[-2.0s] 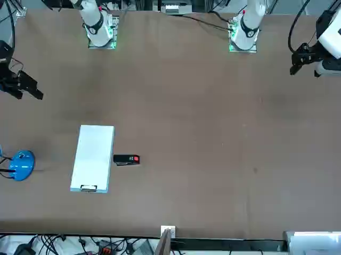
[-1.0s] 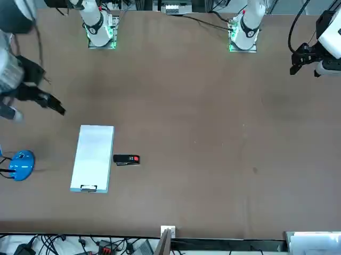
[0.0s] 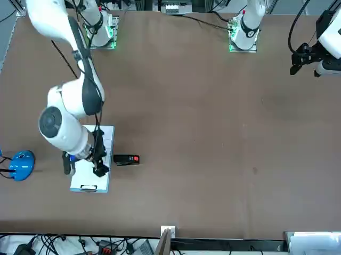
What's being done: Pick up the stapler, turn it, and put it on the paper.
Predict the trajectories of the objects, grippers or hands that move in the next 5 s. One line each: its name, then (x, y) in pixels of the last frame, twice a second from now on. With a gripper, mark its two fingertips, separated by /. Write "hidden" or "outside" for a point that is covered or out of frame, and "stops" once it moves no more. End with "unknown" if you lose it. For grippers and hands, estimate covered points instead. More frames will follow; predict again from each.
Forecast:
black stapler with red tip: (126, 159) (126, 159) (126, 159) (126, 159) (126, 159) (126, 159) (126, 159) (123, 163) (113, 152) (99, 142) (93, 140)
left gripper: (108, 169)/(101, 176) (115, 169)/(109, 178) (119, 165)/(115, 176) (123, 160)/(120, 173) (122, 156)/(120, 170) (122, 156)/(120, 168) (121, 157)/(120, 166) (118, 160)/(119, 169) (108, 152)/(113, 159) (95, 143)/(103, 147) (89, 142)/(97, 143)

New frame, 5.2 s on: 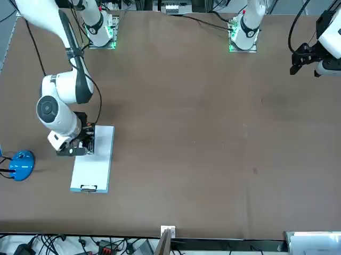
black stapler with red tip: (91, 139) (91, 142) (93, 147) (92, 150) (91, 152) (91, 154) stops
left gripper: (86, 141)/(94, 142) (87, 143)/(95, 144) (88, 148)/(96, 149) (88, 151)/(96, 152) (87, 153)/(95, 154) (86, 154)/(94, 155) stops

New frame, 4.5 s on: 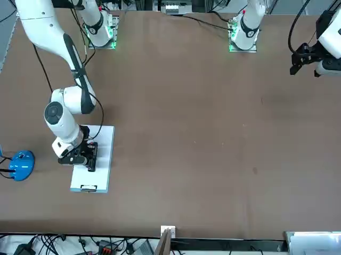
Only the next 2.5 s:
left gripper: (88, 156)/(96, 157) (88, 156)/(96, 157) (85, 155)/(98, 156) (69, 144)/(84, 146) (53, 132)/(71, 135) (40, 124)/(61, 127)

